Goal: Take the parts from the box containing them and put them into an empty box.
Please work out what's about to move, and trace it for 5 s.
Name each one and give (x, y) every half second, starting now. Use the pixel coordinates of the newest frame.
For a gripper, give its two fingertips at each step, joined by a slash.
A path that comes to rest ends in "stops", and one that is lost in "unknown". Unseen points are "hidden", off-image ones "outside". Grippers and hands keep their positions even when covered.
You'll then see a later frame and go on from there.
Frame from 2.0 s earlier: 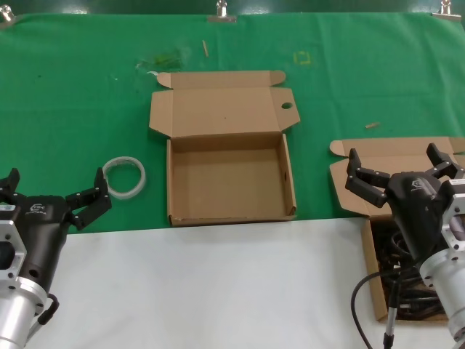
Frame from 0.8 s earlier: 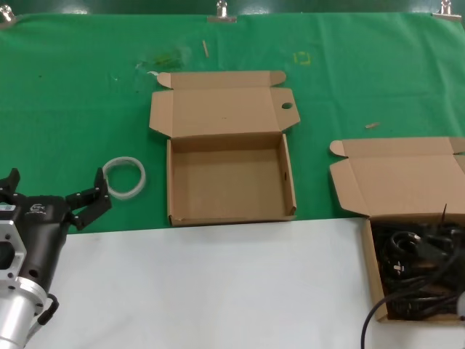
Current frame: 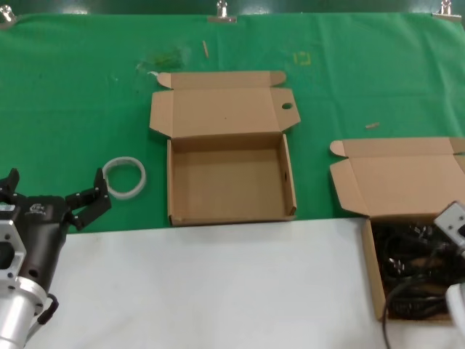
bundled black power cable: (439, 246) (439, 246) (439, 246) (439, 246) (439, 246) (436, 246) (438, 242) (434, 236) (345, 199) (256, 162) (228, 155)
robot's right gripper: (458, 250)/outside outside (457, 258)/outside (439, 260)/outside (441, 257)/outside (438, 255)/outside (436, 249)/(451, 233) (429, 243)/(436, 236) (401, 202)/(407, 195) (241, 150)/(248, 143) (220, 163)/(227, 156)

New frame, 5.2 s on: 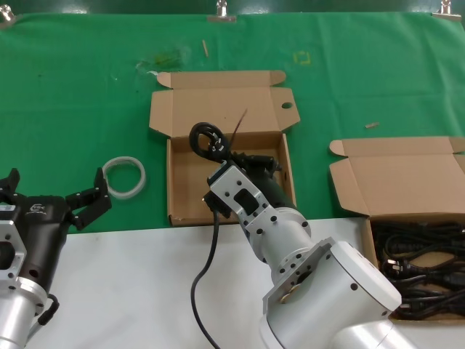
bundled black power cable: (233, 159) (231, 168) (215, 170) stops
robot's right gripper: (224, 165)/(232, 158) (222, 169)/(237, 155) (215, 177)/(245, 149) (227, 166)/(283, 132) (254, 146)/(325, 123) (283, 135)/(360, 124) (309, 135)/(386, 133) (330, 147)/(403, 151) (333, 150)/(406, 156) stops

